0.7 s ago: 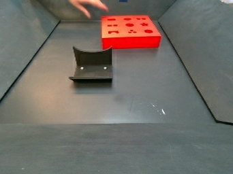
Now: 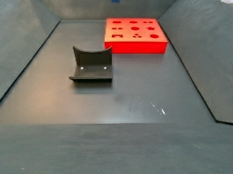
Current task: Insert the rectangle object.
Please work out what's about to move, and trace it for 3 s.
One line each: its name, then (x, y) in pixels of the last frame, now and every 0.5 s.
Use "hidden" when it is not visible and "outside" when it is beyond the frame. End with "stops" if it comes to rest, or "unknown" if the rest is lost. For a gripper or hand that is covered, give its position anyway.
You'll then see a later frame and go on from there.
blue rectangular peg: (116, 1) (109, 2) (114, 7) (117, 10) (118, 11) (117, 11) (116, 11)

